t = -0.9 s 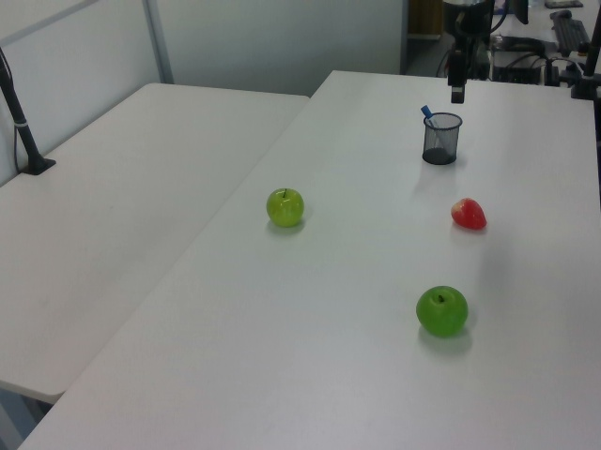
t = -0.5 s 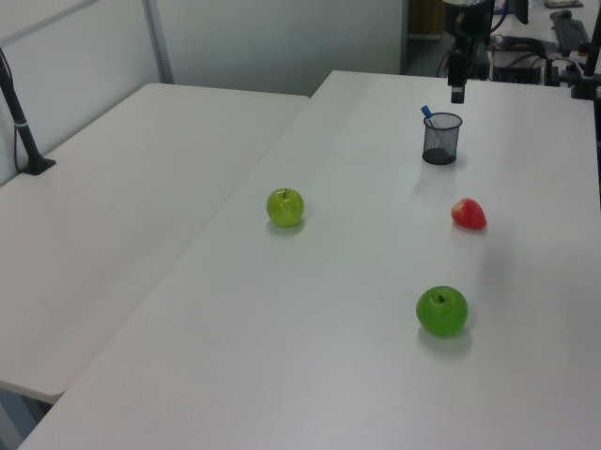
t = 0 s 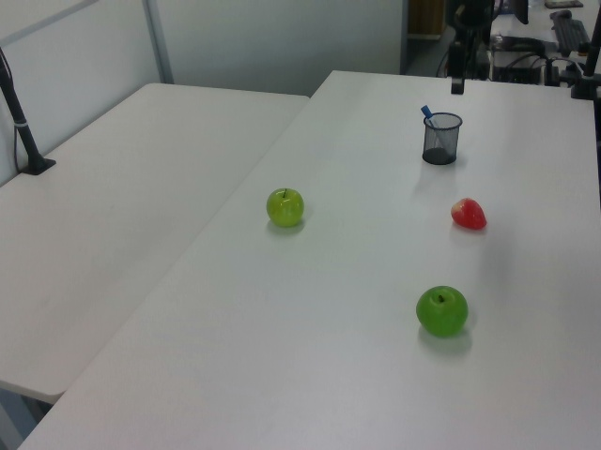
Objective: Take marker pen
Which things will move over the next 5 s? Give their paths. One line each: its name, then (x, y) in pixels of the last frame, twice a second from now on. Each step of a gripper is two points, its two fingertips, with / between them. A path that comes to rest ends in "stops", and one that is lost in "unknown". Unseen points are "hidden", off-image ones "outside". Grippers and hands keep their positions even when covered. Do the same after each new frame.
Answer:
blue and white marker pen: (437, 131) (437, 131) (437, 131) (437, 131) (437, 131) (437, 131) (437, 131) (439, 126) (441, 114) (439, 90) (432, 80)
gripper: (467, 71)/(456, 92) (462, 45)/(444, 63) (447, 63)/(427, 79) (436, 91)/(416, 107) (428, 107)/(417, 118) (427, 110)/(420, 117) (428, 110)/(421, 116) (426, 110)/(423, 114) (426, 105)/(423, 108) (426, 67)/(423, 70) (424, 46)/(420, 48)

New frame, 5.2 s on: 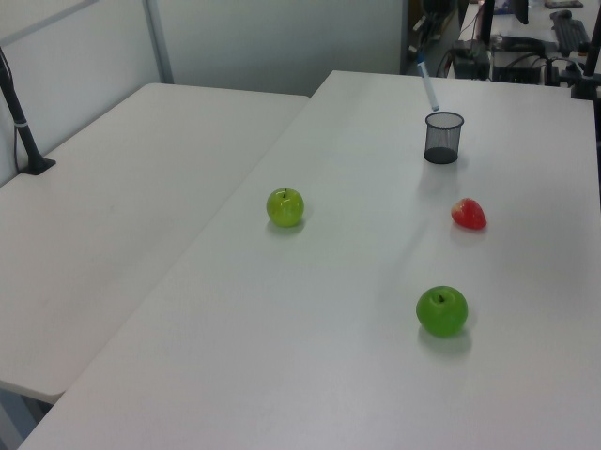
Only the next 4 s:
blue and white marker pen: (427, 83) (408, 125) (422, 177) (430, 217) (431, 225) (429, 228) (433, 222) (432, 224) (431, 226)
gripper: (414, 57)/(410, 60) (391, 102)/(388, 105) (398, 155)/(395, 158) (402, 197)/(399, 201) (403, 206)/(400, 210) (404, 203)/(399, 212) (405, 191)/(395, 212) (412, 154)/(404, 178) (451, 72)/(439, 93)

